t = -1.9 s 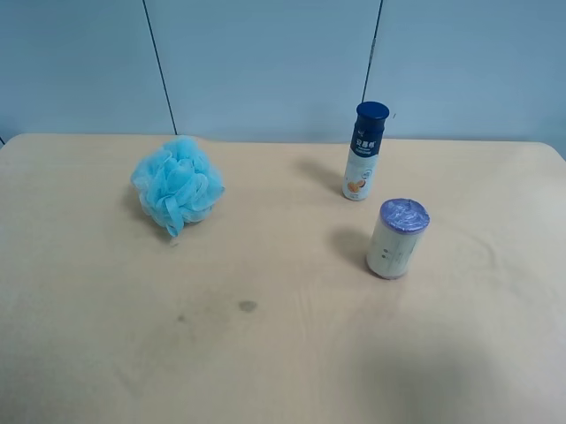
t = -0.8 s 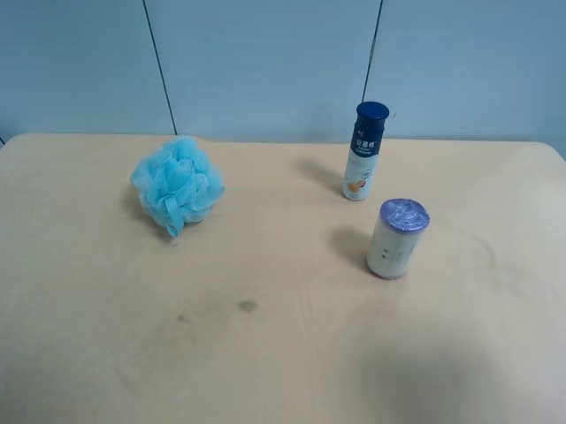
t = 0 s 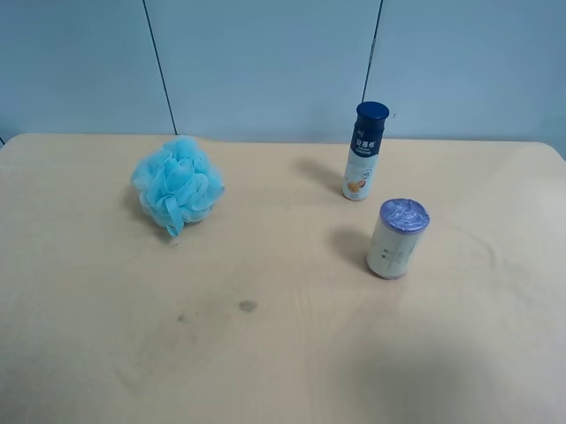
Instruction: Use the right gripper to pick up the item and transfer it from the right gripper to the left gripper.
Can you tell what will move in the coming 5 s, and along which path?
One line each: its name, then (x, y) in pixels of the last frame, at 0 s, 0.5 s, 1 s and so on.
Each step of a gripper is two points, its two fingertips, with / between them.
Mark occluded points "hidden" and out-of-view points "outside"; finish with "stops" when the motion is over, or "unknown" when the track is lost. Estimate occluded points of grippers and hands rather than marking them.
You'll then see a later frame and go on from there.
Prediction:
right gripper: outside outside outside (390, 167)/(462, 155) (402, 189)/(474, 174) (380, 220)/(448, 205) (367, 233)/(433, 217) (370, 231)/(437, 214) (372, 231)/(440, 215) (372, 238)/(438, 222) (375, 229)/(425, 219)

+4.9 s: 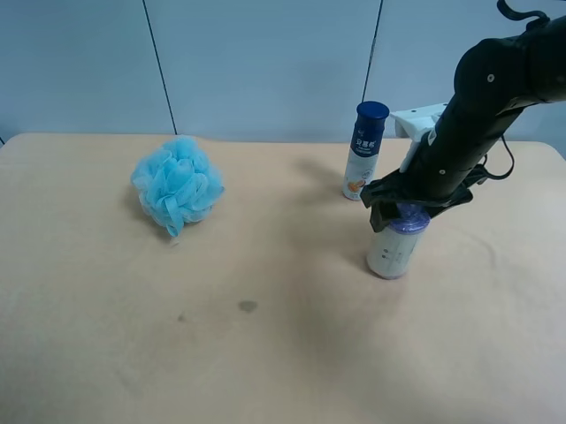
white-wrapped purple bag roll: (397, 238) (398, 240) (399, 240) (399, 240) (401, 239) (397, 233) (390, 228) stops
right gripper: (375, 229)/(425, 218) (376, 231)/(425, 220) (378, 233)/(425, 222) (379, 234)/(425, 223) (383, 232)/(426, 222) (379, 224)/(423, 215) (372, 217)/(417, 208) stops

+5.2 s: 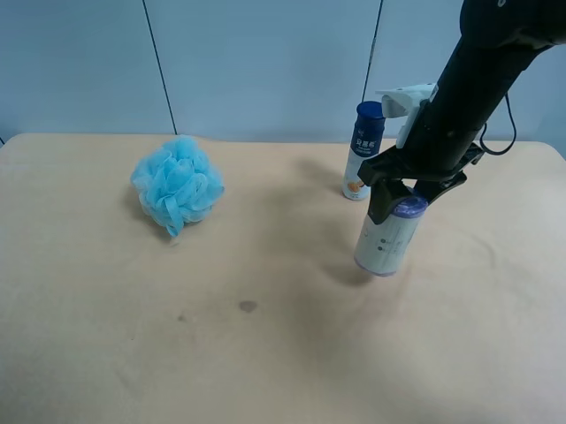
white-wrapped purple bag roll: (390, 231) (320, 226) (304, 202) (273, 185) (271, 182) (271, 182) (271, 182) (271, 182) (268, 180) (258, 174) (250, 170)
right gripper: (373, 221)/(417, 210) (313, 207)/(348, 206) (309, 170)/(333, 189) (286, 152)/(309, 179) (283, 148)/(307, 176) (283, 148)/(307, 176) (283, 148)/(307, 176) (283, 148)/(307, 176) (280, 146)/(304, 175) (271, 139)/(296, 171) (264, 135)/(289, 167)
left gripper: outside outside outside outside outside (61, 206)/(13, 214) (136, 191)/(96, 213) (174, 175)/(156, 209) (190, 161)/(182, 202) (203, 167)/(196, 206) (214, 169)/(207, 207)

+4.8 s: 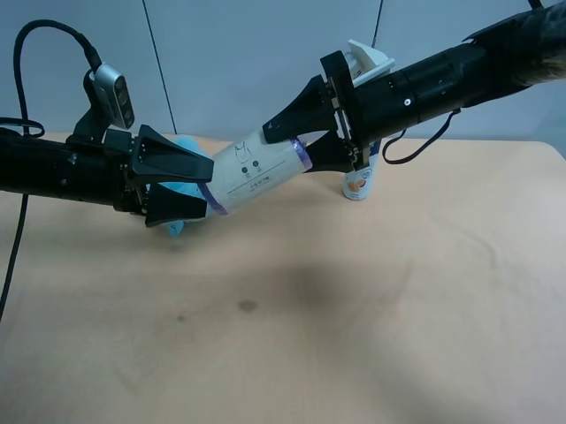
white-wrapped purple bag roll: (252, 170) (247, 169) (242, 167) (238, 166) (239, 166) (240, 165) (242, 164) (246, 163) (251, 162) stops
right gripper: (265, 135)/(290, 168) (261, 133)/(286, 166) (257, 131)/(282, 165) (254, 130)/(279, 163) (254, 129)/(279, 163) (254, 129)/(279, 163) (255, 127)/(281, 161) (257, 133)/(283, 167) (263, 149)/(291, 180) (285, 166)/(317, 184) (334, 166)/(364, 167)
left gripper: (212, 170)/(206, 208) (218, 165)/(210, 203) (224, 159)/(215, 198) (230, 156)/(220, 194) (234, 160)/(226, 194) (239, 165)/(231, 194) (240, 164)/(233, 194) (241, 161)/(235, 191) stops

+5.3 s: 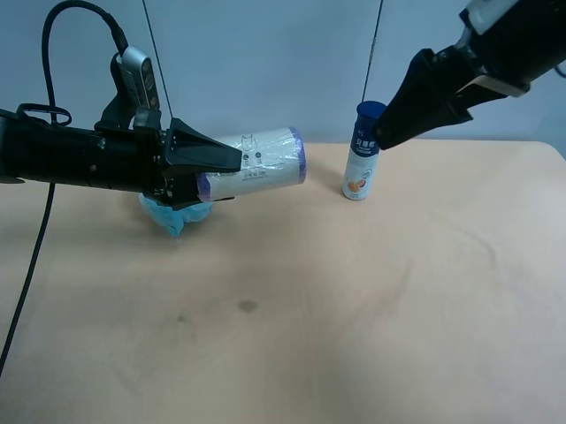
white-wrapped purple bag roll: (251, 164) (251, 169) (250, 173) (250, 175) (250, 175) (250, 175) (250, 175) (246, 177) (175, 184) (89, 190) (80, 205)
right gripper: (376, 141)/(399, 136) (477, 168)/(503, 161) (538, 184)/(564, 177) outside outside outside outside outside outside outside outside
left gripper: (241, 161)/(234, 190) (241, 165)/(233, 194) (240, 169)/(232, 198) (240, 171)/(232, 200) (240, 171)/(232, 200) (240, 171)/(232, 200) (240, 172)/(232, 200) (236, 173)/(226, 199) (173, 184)/(150, 191) (98, 196)/(61, 182) (89, 211)/(51, 197)

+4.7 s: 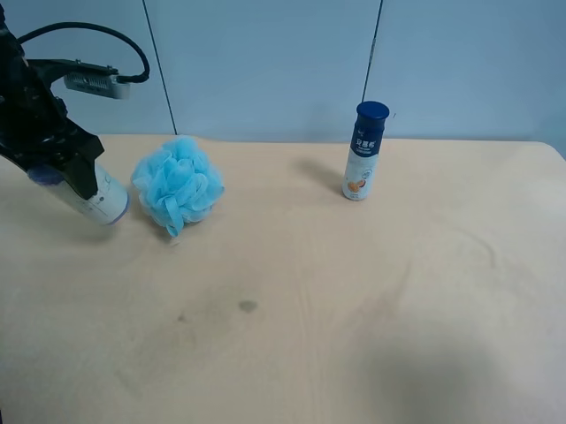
white-wrapped purple bag roll: (81, 187) (79, 214) (80, 222) (84, 221) (90, 222) stops
left gripper: (91, 194)/(54, 180) (88, 219)/(50, 205) (90, 228)/(52, 213) (95, 229)/(57, 214) (101, 228)/(55, 211) (96, 216)/(43, 197) (53, 169)/(21, 150) (5, 120)/(0, 99) outside outside outside

